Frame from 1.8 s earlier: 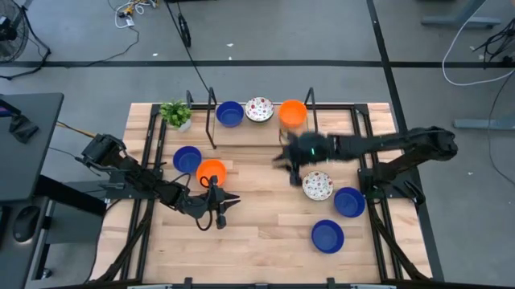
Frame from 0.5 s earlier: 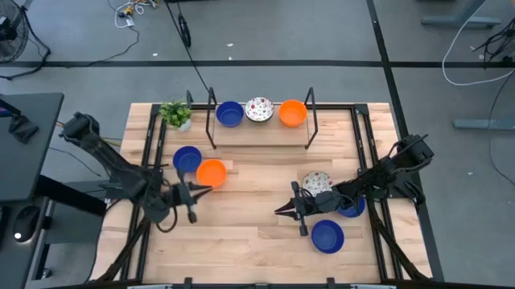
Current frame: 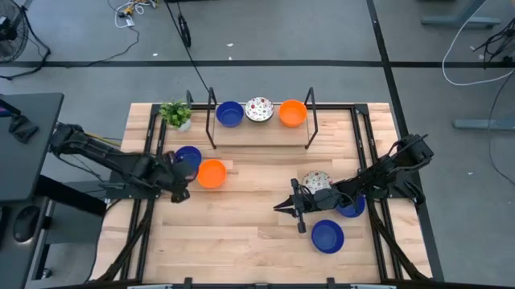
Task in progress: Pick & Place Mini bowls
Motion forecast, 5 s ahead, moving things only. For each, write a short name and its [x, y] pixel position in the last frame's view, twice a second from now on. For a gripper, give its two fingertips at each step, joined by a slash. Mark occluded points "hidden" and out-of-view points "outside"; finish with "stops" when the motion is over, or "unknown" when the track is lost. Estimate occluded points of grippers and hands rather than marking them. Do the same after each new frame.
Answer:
blue mini bowl: [188, 160] [188, 160] [186, 162] [184, 164] [194, 162] [237, 143] [232, 114] stops
robot's left gripper: [189, 173]/[191, 180] [184, 171]/[187, 179] [183, 173]/[185, 179] [188, 178]/[189, 178] [194, 183]/[194, 183] [243, 156]/[243, 156] [236, 127]/[236, 127] [232, 121]/[232, 121] stops

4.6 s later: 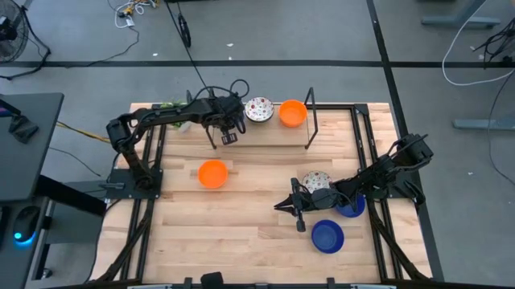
white patterned mini bowl: [318, 185] [318, 185] [318, 185] [318, 185] [318, 185] [318, 185] [317, 185] [317, 184] [301, 163] [281, 138] [261, 112]
robot's left gripper: [231, 122]/[231, 123] [230, 120]/[232, 125] [236, 120]/[237, 123] [238, 121]/[238, 122] [242, 123]/[242, 123] [251, 178]/[251, 178] [244, 205]/[244, 205] stops
robot's right gripper: [274, 209]/[274, 207] [274, 209]/[274, 207] [274, 209]/[274, 207] [275, 209]/[274, 208] [275, 209]/[275, 208] [281, 211]/[281, 211] [313, 206]/[313, 199] [315, 202]/[315, 195] [307, 200]/[307, 199] [266, 162]/[266, 162] [255, 119]/[255, 119]

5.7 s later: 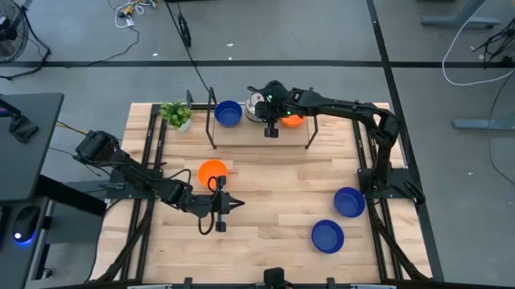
orange mini bowl: [212, 173] [212, 173] [212, 173] [212, 173] [212, 173] [212, 173] [212, 173] [212, 173] [212, 173] [224, 184] [236, 195]
robot's left gripper: [245, 203]/[245, 203] [245, 203]/[245, 204] [245, 203]/[245, 204] [244, 203]/[244, 204] [244, 203]/[244, 204] [244, 204]/[244, 204] [244, 204]/[244, 204] [239, 208]/[239, 209] [214, 190]/[213, 199] [212, 185]/[212, 189] [231, 203]/[231, 203]
robot's right gripper: [259, 117]/[259, 117] [258, 119]/[258, 119] [259, 119]/[259, 117] [259, 121]/[259, 115] [260, 117]/[260, 116] [258, 116]/[258, 116] [269, 169]/[269, 169] [284, 213]/[284, 212] [282, 207]/[282, 207] stops

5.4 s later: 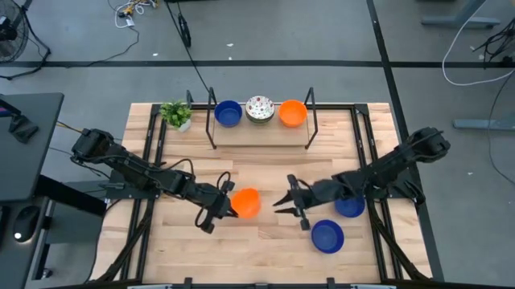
orange mini bowl: [245, 203] [245, 204] [245, 205] [245, 206] [249, 204] [258, 191] [283, 143] [288, 121] [292, 104] [294, 110] [293, 113]
robot's left gripper: [238, 217]/[238, 217] [238, 218]/[238, 218] [238, 218]/[238, 218] [238, 218]/[238, 218] [240, 212]/[240, 213] [244, 196]/[242, 207] [240, 195]/[240, 206] [243, 194]/[244, 204] stops
robot's right gripper: [274, 211]/[273, 205] [261, 214]/[255, 204] [258, 214]/[253, 207] [258, 213]/[254, 206] [259, 213]/[259, 212] [263, 205]/[263, 205] [280, 159]/[280, 159] [284, 119]/[284, 119] [286, 116]/[286, 116] [289, 120]/[289, 120] [287, 122]/[288, 121]

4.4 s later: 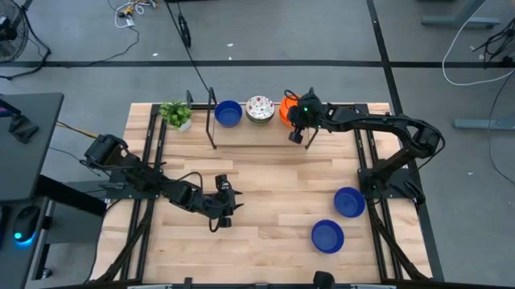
blue mini bowl: [327, 236] [327, 236] [327, 236] [327, 236] [327, 236] [327, 236] [327, 238] [310, 236] [287, 227] [269, 218] [268, 212]
robot's left gripper: [243, 194]/[244, 204] [243, 194]/[244, 204] [243, 194]/[244, 204] [243, 194]/[244, 204] [243, 194]/[244, 203] [252, 192]/[251, 202] [254, 188]/[254, 198] [256, 202]/[253, 212] [255, 222]/[249, 231] [258, 212]/[251, 226] [264, 218]/[259, 226]
robot's right gripper: [288, 119]/[288, 119] [287, 122]/[288, 121] [287, 122]/[288, 119] [273, 149]/[273, 149] [302, 225]/[301, 224] [326, 261]/[325, 249] [332, 262]/[330, 254] [320, 258]/[320, 257] [285, 235]/[285, 235] [279, 231]/[278, 231] [278, 226]/[278, 225]

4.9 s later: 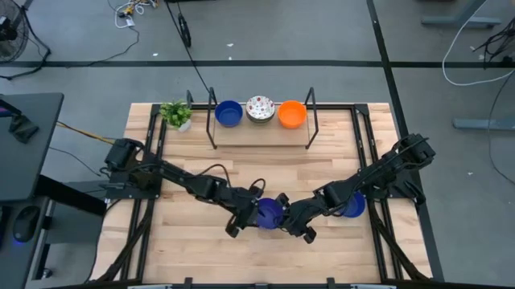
blue mini bowl: [268, 214] [269, 207] [266, 203] [263, 199] [249, 164] [235, 120] [230, 109] [229, 111] stops
robot's left gripper: [264, 217]/[258, 227] [266, 215]/[261, 223] [262, 219]/[262, 219] [260, 219]/[260, 219] [252, 183]/[252, 183] [243, 126]/[243, 126] [239, 116]/[239, 116] [239, 118]/[239, 118] [238, 118]/[240, 119] [238, 115]/[243, 121] [252, 138]/[254, 143]
robot's right gripper: [278, 227]/[278, 227] [277, 221]/[277, 220] [276, 219]/[276, 219] [271, 228]/[266, 221] [290, 246]/[287, 241] [286, 235]/[285, 233] [286, 235]/[286, 233] [286, 236]/[286, 233] [286, 235]/[286, 233] [287, 235]/[286, 233] [290, 232]/[289, 230]

